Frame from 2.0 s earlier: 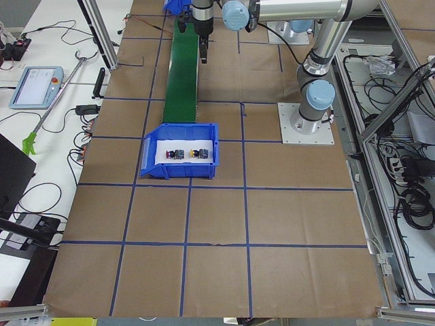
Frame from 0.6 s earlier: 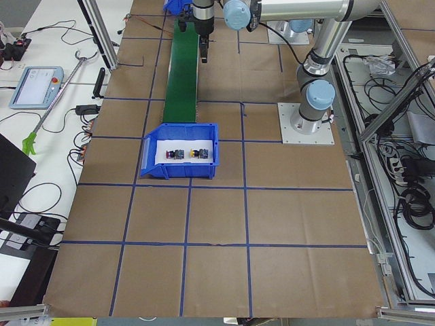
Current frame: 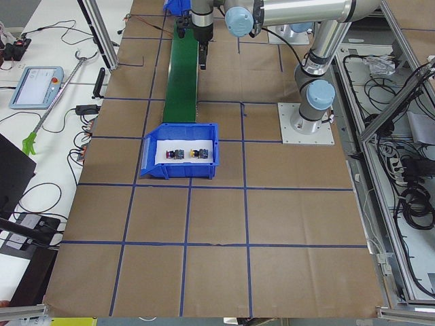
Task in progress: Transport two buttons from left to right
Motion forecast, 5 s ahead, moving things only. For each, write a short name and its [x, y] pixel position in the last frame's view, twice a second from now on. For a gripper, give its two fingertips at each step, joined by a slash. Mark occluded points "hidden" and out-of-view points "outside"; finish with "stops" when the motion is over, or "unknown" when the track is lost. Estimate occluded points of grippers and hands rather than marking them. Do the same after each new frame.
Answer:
yellow push button: [199, 153] [199, 153] [199, 153] [199, 153] [199, 153] [199, 153] [199, 153] [198, 152] [198, 150] [192, 139] [187, 125]
robot's left gripper: [203, 70]/[205, 56] [202, 99]/[203, 82] [205, 129]/[206, 111] [201, 143]/[203, 126] [200, 151]/[201, 134] [199, 157]/[201, 141] [198, 162]/[200, 145] [200, 161]/[200, 147] [201, 156]/[201, 149] [196, 144]/[197, 136] [188, 130]/[189, 122]

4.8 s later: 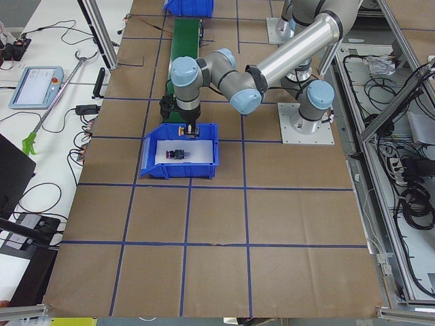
yellow push button: [188, 131] [185, 116] [182, 101] [180, 99] [179, 101] [179, 100] [179, 99] hidden hidden hidden hidden
robot's left gripper: [192, 137]/[193, 129] [184, 115]/[185, 108] [186, 100]/[187, 94] [182, 105]/[183, 99] [182, 107]/[183, 101] [179, 105]/[180, 93] [179, 95]/[181, 81] [183, 90]/[185, 75] [182, 112]/[184, 96] [182, 138]/[185, 121] [176, 151]/[180, 134]

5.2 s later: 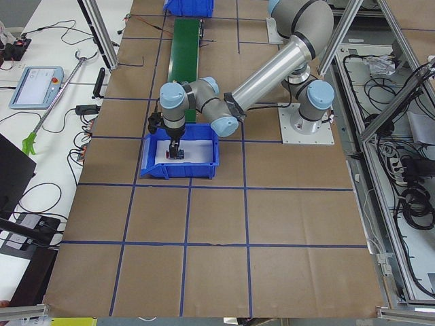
red push button: [175, 154] [175, 154] [174, 153] [173, 151] [173, 149] [176, 136] [180, 123] [181, 109] [181, 95] [182, 88] [179, 96]
robot's left gripper: [175, 155]/[179, 138] [175, 161]/[179, 144] [175, 163]/[178, 146] [175, 160]/[177, 149] [173, 154]/[175, 147] [176, 143]/[177, 135] [180, 127]/[182, 119] [178, 110]/[180, 103] [181, 94]/[182, 87] [184, 93]/[186, 86] [179, 102]/[182, 96]

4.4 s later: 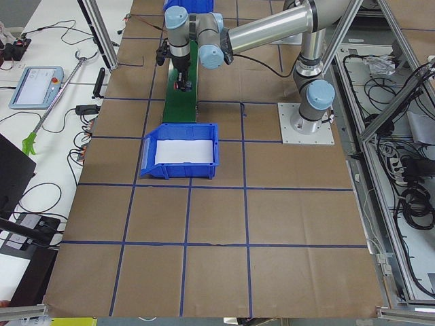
red push button: [182, 86] [180, 93] [177, 101] [177, 104] [180, 104] [180, 101] [181, 97] [181, 94] [181, 91] [181, 88] [181, 84]
robot's left gripper: [184, 91]/[185, 85] [180, 99]/[182, 93] [177, 108]/[179, 101] [178, 109]/[180, 103] [180, 110]/[182, 100] [178, 102]/[181, 89] [188, 81]/[190, 67] [203, 58]/[205, 45] stops
robot's right gripper: outside outside outside outside outside outside [201, 4]/outside [196, 5]/outside [187, 16]/[188, 7] [181, 26]/[182, 18] [181, 33]/[182, 25]

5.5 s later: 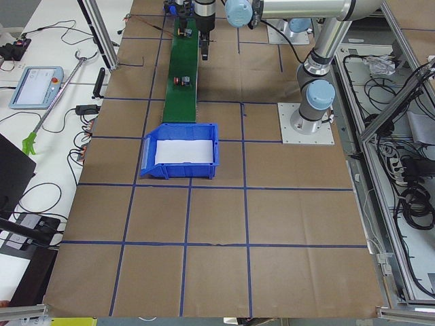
yellow push button: [184, 33] [182, 24] [180, 15] hidden hidden hidden hidden hidden hidden hidden hidden
red push button: [181, 81] [182, 77] [182, 74] [182, 71] [183, 68] [183, 65] [183, 62] [184, 59] [184, 56] [184, 53] [184, 51]
robot's right gripper: [184, 36]/[185, 28] [187, 35]/[188, 30] [183, 22]/[183, 19] outside outside outside outside [202, 0]/outside [203, 4]/[202, 1] [204, 3]/outside outside

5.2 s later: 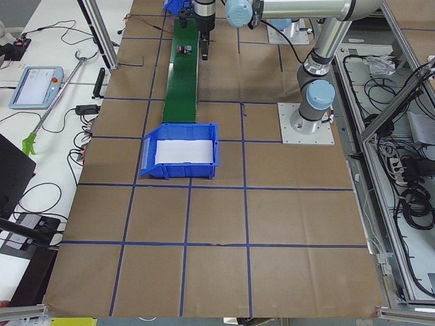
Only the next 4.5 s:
red push button: [184, 50] [184, 47] [184, 44] [185, 42] [185, 40] [185, 37] [185, 34] [186, 32] [185, 29] [180, 14]
robot's right gripper: outside outside outside outside [192, 11]/[193, 3] [192, 21]/[193, 13] [188, 29]/[190, 21] [184, 35]/[186, 27] [186, 37]/[187, 29] [193, 36]/[194, 31]

